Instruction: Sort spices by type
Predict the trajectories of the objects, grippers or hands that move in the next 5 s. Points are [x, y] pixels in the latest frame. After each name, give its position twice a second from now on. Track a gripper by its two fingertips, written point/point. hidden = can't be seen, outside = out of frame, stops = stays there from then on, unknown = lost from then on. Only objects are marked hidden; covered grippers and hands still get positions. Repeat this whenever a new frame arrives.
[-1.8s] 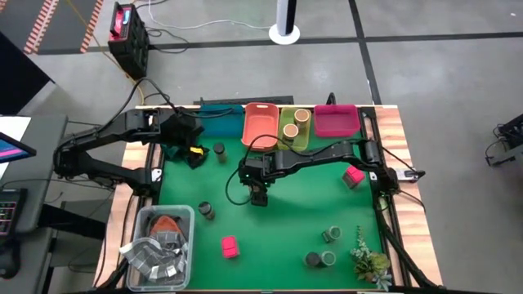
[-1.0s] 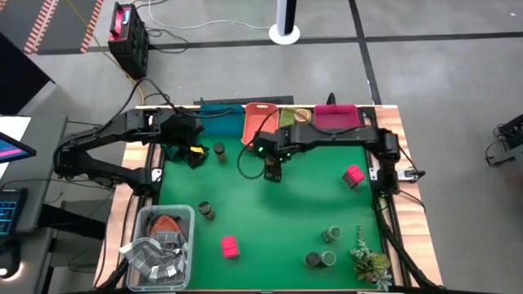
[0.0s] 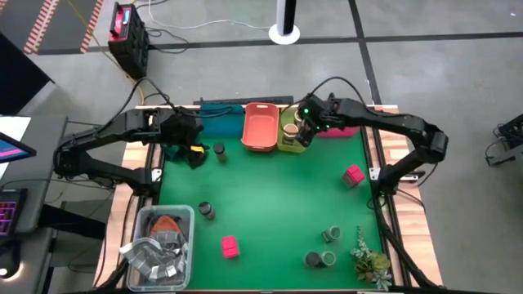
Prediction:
black-lidded jar of green spice: [220, 153] [220, 153] [220, 153] [220, 153] [220, 153] [220, 153] [220, 153] [221, 152] [222, 149] [241, 135] [261, 120]
robot's left gripper: [201, 132]/[209, 147] [201, 132]/[209, 147] [201, 132]/[209, 147] [201, 132]/[209, 147] [205, 137]/[212, 151] [214, 139]/[221, 153] [218, 140]/[225, 153] [220, 146]/[225, 158] [219, 151]/[222, 158] [240, 130]/[243, 139] [260, 119]/[264, 127]
robot's right gripper: [300, 132]/[309, 121] [292, 130]/[302, 120] [293, 136]/[302, 126] [294, 144]/[305, 131] [304, 144]/[317, 131] [301, 148]/[315, 136] [300, 154]/[314, 141] stops

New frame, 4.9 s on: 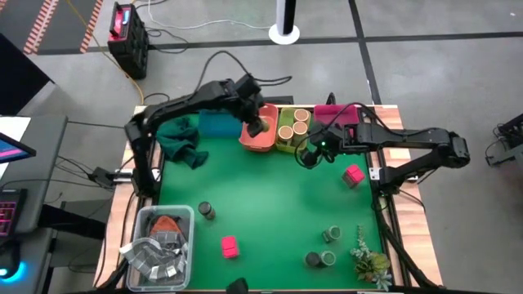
robot's left gripper: [257, 119]/[262, 127] [262, 111]/[267, 119] [260, 112]/[265, 122] [255, 101]/[263, 114] [247, 134]/[249, 150] [245, 165]/[244, 185] [210, 184]/[212, 202] [211, 192]/[217, 208] [210, 192]/[214, 210] [200, 200]/[203, 218] [200, 203]/[202, 217]
robot's right gripper: [299, 151]/[312, 138] [297, 151]/[311, 138] [297, 150]/[311, 137] [298, 146]/[312, 133] [297, 154]/[310, 141] [296, 160]/[310, 147] [303, 166]/[316, 152] [303, 178]/[313, 161] [300, 183]/[308, 164] [296, 181]/[305, 163] [296, 176]/[305, 158]

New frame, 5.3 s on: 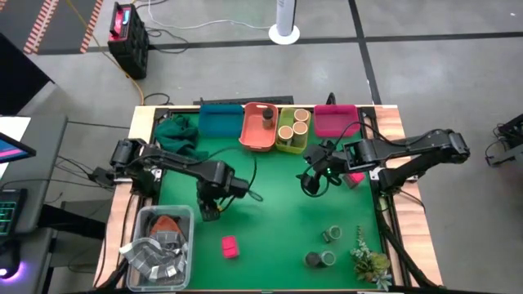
black-lidded jar of red spice: [211, 206] [231, 167] [253, 126] [256, 125] [258, 131] [259, 133] [259, 134] stops
robot's left gripper: [201, 199]/[202, 209] [224, 163]/[227, 173] [243, 125]/[247, 134] [244, 127]/[248, 135] [251, 127]/[256, 139] [249, 117]/[256, 130] [260, 119]/[269, 129] [261, 120]/[271, 130] [263, 125]/[272, 134] [263, 127]/[269, 133] [265, 130]/[268, 133]

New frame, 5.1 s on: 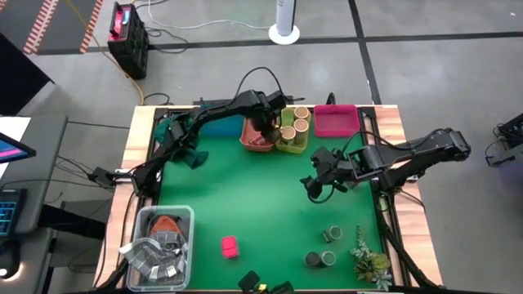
black-lidded jar of red spice: [259, 138] [258, 138] [258, 137] [258, 137] [258, 137] [259, 135] [260, 123] [259, 108] [261, 104] [264, 100] [264, 91]
robot's left gripper: [264, 131]/[267, 134] [257, 129]/[261, 134] [260, 127]/[264, 132] [262, 127]/[271, 136] [262, 129]/[270, 139] [260, 133]/[265, 138] [260, 119]/[264, 124] [255, 103]/[260, 109] [264, 104]/[266, 112] [267, 96]/[270, 104] [268, 94]/[272, 101]
robot's right gripper: [300, 181]/[313, 166] [300, 180]/[313, 166] [300, 179]/[313, 165] [300, 183]/[313, 169] [300, 183]/[313, 170] [300, 183]/[313, 169] [300, 182]/[313, 168] [287, 149]/[301, 136] [280, 117]/[297, 113] [272, 98]/[286, 93] [270, 94]/[285, 84]

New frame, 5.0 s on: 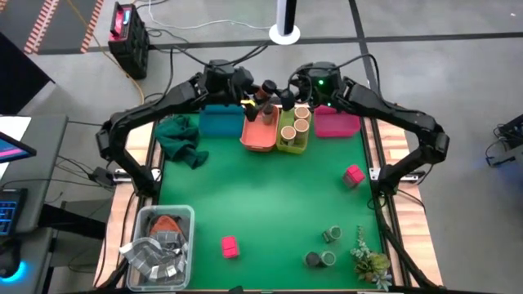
black-lidded jar of red spice: [264, 91] [262, 106] [261, 121] [262, 130] [263, 133] [265, 126] [267, 115] [269, 103] [271, 105] [273, 107] [274, 109]
robot's left gripper: [268, 94]/[272, 101] [262, 100]/[268, 110] [254, 116]/[259, 123] [258, 126]/[264, 134] [260, 125]/[268, 137] [261, 131]/[265, 138] [261, 121]/[265, 127] [271, 100]/[274, 109] [275, 102]/[278, 112] [281, 99]/[283, 110] [279, 99]/[282, 112]
robot's right gripper: [270, 94]/[285, 84] [268, 104]/[282, 94] [279, 116]/[293, 106] [301, 125]/[317, 113] [310, 123]/[327, 113] [311, 123]/[328, 112] [308, 120]/[325, 109] [285, 111]/[298, 102] [274, 107]/[286, 99] [275, 105]/[286, 98] [276, 103]/[282, 98]

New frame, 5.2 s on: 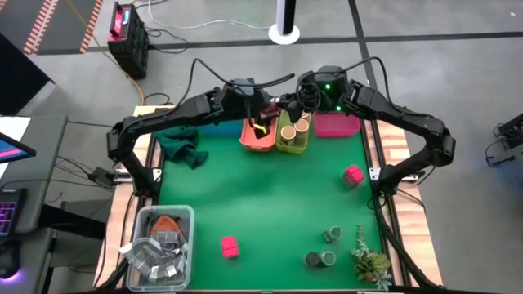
black-lidded jar of red spice: [274, 109] [266, 114] [261, 122] [261, 127] stops
robot's left gripper: [273, 97]/[279, 114] [237, 96]/[246, 112] [218, 120]/[228, 134] [218, 130]/[228, 144] [218, 131]/[228, 144] [223, 183]/[226, 198] [224, 225]/[215, 241] [236, 234]/[221, 248] [237, 239]/[220, 246] [233, 242]/[216, 248] [238, 247]/[221, 252]
robot's right gripper: [276, 103]/[283, 98] [267, 112]/[274, 106] [253, 120]/[260, 112] [257, 129]/[264, 121] [258, 131]/[268, 119] [274, 120]/[287, 106] [285, 131]/[301, 118] [288, 146]/[305, 133] stops

